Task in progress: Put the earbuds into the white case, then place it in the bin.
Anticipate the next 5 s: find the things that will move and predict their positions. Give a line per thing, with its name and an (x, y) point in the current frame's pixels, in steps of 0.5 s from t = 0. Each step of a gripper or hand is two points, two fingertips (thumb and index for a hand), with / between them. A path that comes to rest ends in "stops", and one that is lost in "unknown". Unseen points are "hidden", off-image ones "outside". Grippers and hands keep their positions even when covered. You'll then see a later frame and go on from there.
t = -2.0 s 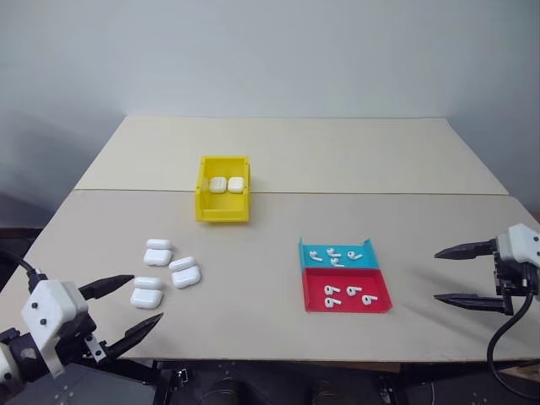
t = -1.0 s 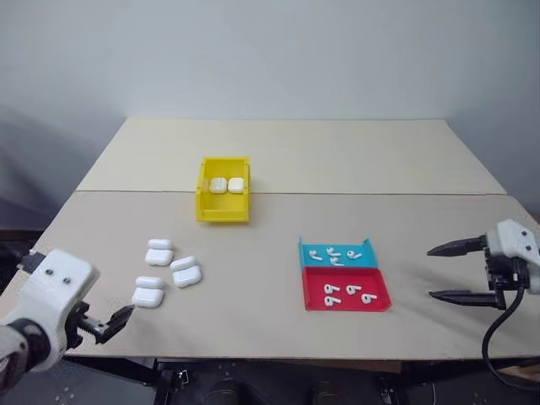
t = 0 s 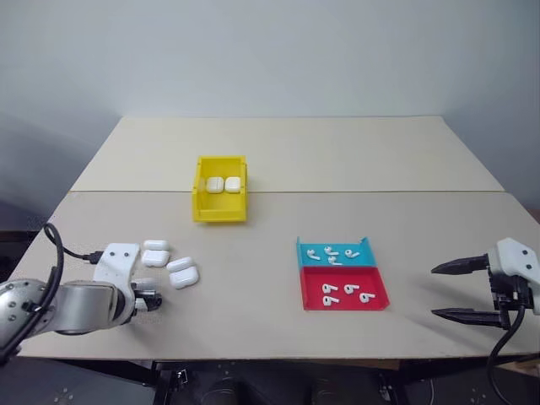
white earbud case: (147, 293) (147, 293) (147, 293) (144, 244) (220, 243) (256, 268) (257, 274) (258, 273) (259, 274) (258, 273) (257, 268)
left gripper: (123, 296)/(161, 300) (127, 296)/(164, 297) (129, 298)/(159, 298) (128, 246)/(161, 254) (207, 236)/(238, 256) (244, 259)/(273, 284) (243, 265)/(274, 291) (244, 263)/(276, 290) (245, 265)/(276, 291) (244, 263)/(275, 290) (243, 260)/(275, 284)
right gripper: (430, 271)/(430, 311) (431, 269)/(429, 308) (429, 267)/(427, 306) (423, 251)/(419, 291) (404, 248)/(408, 290) (374, 278)/(385, 314) (369, 280)/(375, 304) (368, 284)/(373, 304) (367, 288)/(372, 304) (365, 291)/(369, 302) (361, 277)/(364, 288)

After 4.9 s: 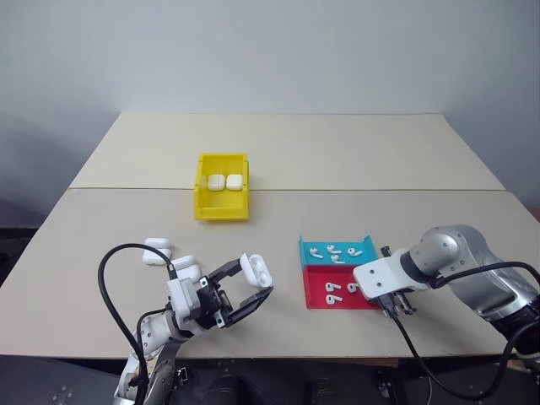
white earbud case: (256, 271) (262, 256) (282, 246) (288, 243) (287, 246) (286, 247) (281, 252) (262, 261) (251, 268) (254, 268) (256, 267)
white earbud: hidden (347, 230) (327, 206) (306, 209) (294, 221) (288, 228) (284, 239) (263, 250) (252, 258) (256, 258) (257, 257)
left gripper: (242, 262)/(273, 287) (249, 248)/(281, 274) (268, 235)/(301, 269) (275, 231)/(309, 268) (274, 234)/(308, 269) (272, 236)/(306, 270) (268, 241)/(300, 274) (249, 251)/(278, 281) (239, 259)/(267, 286) (242, 259)/(270, 286) (244, 258)/(272, 285)
right gripper: (365, 291)/(369, 301) (344, 223)/(345, 236) (322, 196)/(323, 213) (301, 198)/(301, 217) (289, 210)/(289, 228) (285, 216)/(284, 237) (292, 216)/(295, 248) (324, 222)/(330, 247) (342, 234)/(351, 253) (343, 241)/(352, 256) (344, 243)/(350, 256)
human hand: outside outside outside outside outside outside outside outside (3, 170)/(9, 180) (1, 194)/(4, 198) outside

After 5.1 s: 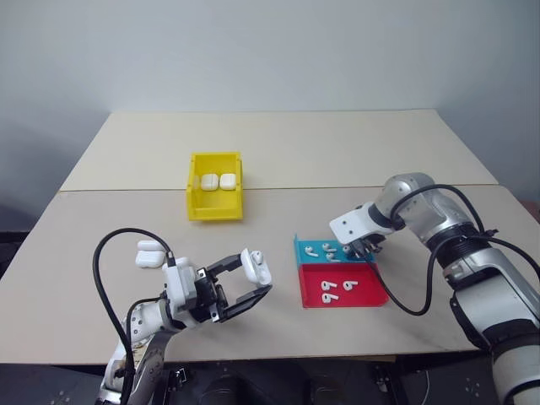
white earbud case: (256, 267) (256, 267) (260, 263) (275, 242) (291, 221) (298, 221) (301, 221) stops
white earbud: (257, 257) (257, 257) (261, 253) (278, 232) (295, 211) (304, 210) (310, 208) (310, 213) stops
white earbud: (349, 251) (349, 251) (351, 243) (360, 204) (370, 165) (343, 192) (307, 220) (307, 227) (308, 231) stops
left gripper: (244, 258)/(273, 285) (244, 258)/(273, 285) (247, 254)/(276, 282) (263, 234)/(294, 264) (278, 213)/(311, 246) (284, 214)/(318, 248) (288, 215)/(321, 250) stops
right gripper: (344, 244)/(350, 256) (345, 246)/(348, 255) (348, 237)/(351, 246) (362, 192)/(361, 202) (375, 148)/(371, 158) (349, 172)/(344, 186) (312, 197)/(307, 213) (310, 205)/(306, 221) (309, 208)/(305, 224) (308, 208)/(304, 231) (307, 207)/(302, 239)

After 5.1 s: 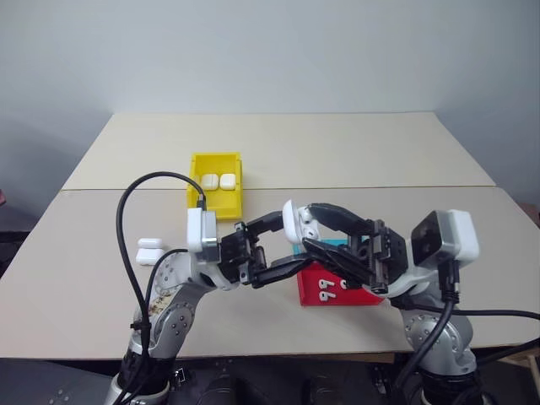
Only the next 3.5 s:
white earbud case: (301, 224) (300, 236) (304, 240) (302, 228) (292, 165) hidden hidden (213, 202)
white earbud: (305, 215) (304, 230) hidden hidden hidden hidden hidden hidden
white earbud: (310, 233) (308, 246) hidden hidden hidden hidden hidden hidden
left gripper: (288, 218)/(320, 253) (290, 228)/(310, 261) (296, 228)/(312, 263) (294, 215)/(310, 248) (259, 154)/(284, 170) (200, 153)/(228, 152) (201, 168)/(235, 176) (208, 170)/(238, 195)
right gripper: (307, 207)/(302, 240) (318, 183)/(315, 195) (300, 217)/(300, 221) (303, 219)/(303, 223) (337, 165)/(336, 169) (330, 196)/(329, 199) (345, 213)/(344, 217) (372, 233)/(371, 236)
human hand: (1, 192)/(5, 201) outside outside outside (6, 182)/(12, 196) (6, 176)/(12, 189) (6, 177)/(12, 190) (4, 182)/(10, 196)

